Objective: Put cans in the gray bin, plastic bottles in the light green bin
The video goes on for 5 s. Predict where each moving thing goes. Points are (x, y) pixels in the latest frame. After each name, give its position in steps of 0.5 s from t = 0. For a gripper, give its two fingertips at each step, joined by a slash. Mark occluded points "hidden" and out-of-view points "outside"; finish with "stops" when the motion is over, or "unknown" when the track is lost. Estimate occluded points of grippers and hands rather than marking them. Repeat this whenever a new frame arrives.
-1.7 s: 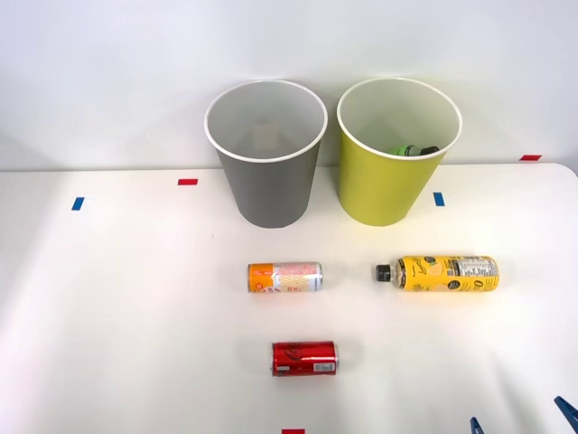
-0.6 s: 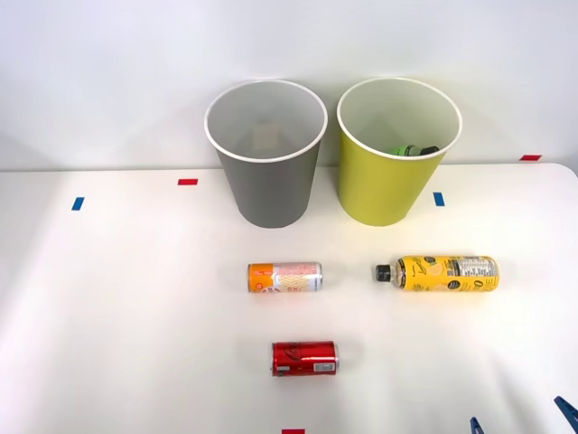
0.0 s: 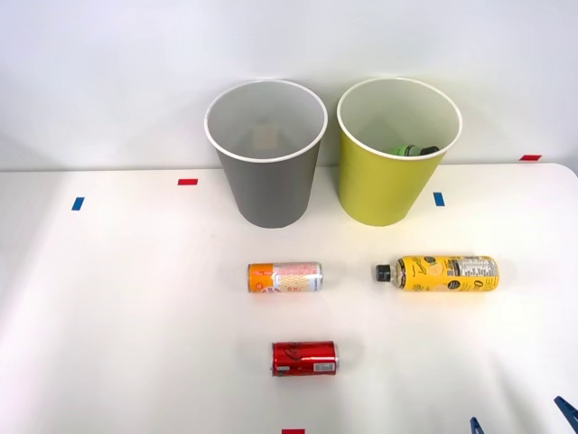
robot's right gripper: (478, 423)/(556, 404) (478, 423)/(556, 404) (478, 423)/(556, 404) (478, 423)/(556, 404) (476, 422)/(553, 407) (481, 394)/(558, 379) (474, 365)/(546, 352) (449, 340)/(516, 328) (439, 326)/(504, 303) (419, 323)/(474, 284) (430, 318)/(461, 262)

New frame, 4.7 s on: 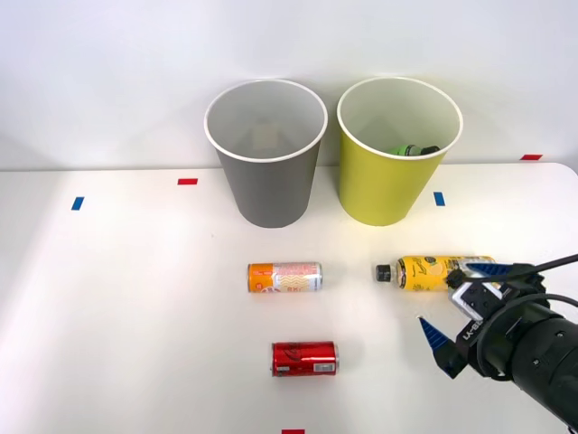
yellow plastic bottle: (440, 273) (440, 273) (440, 273) (440, 273) (440, 273) (440, 273) (440, 275) (438, 274) (431, 250) (421, 217) (412, 183)
robot's right gripper: (424, 320)/(469, 272) (427, 314)/(449, 256) (430, 310)/(445, 253) (430, 308)/(444, 252) (426, 306)/(436, 251) (429, 306)/(439, 252) (421, 300)/(428, 254) (423, 281)/(423, 273) (396, 261)/(397, 260) (389, 236)/(389, 236) (392, 179)/(393, 179)

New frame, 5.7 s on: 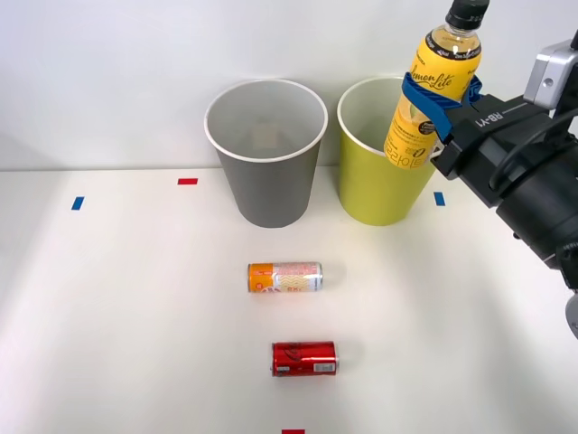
yellow plastic bottle: (433, 88) (417, 75) (401, 63) (388, 95) (377, 157) stops
robot's right gripper: (420, 73)/(421, 73) (412, 42)/(413, 42) (393, 43)/(394, 43) (371, 45)/(418, 36) (377, 78)/(435, 65) (420, 138)/(480, 128) (448, 221)/(507, 219) (450, 274)/(514, 273) (450, 296)/(519, 290) (444, 319)/(512, 310) (435, 335)/(498, 327)

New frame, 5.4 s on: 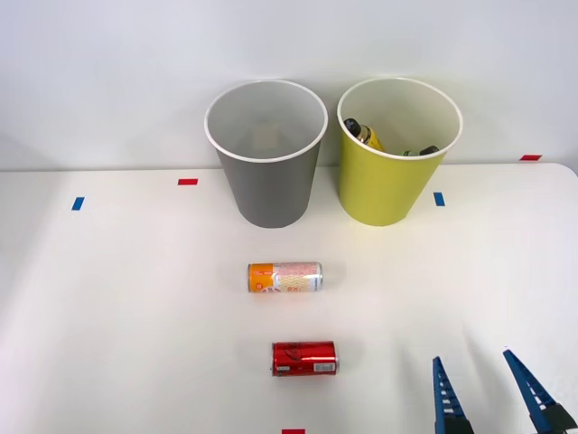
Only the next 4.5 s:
robot's right gripper: (441, 363)/(506, 357) (437, 405)/(509, 391) (448, 413)/(522, 399) stops

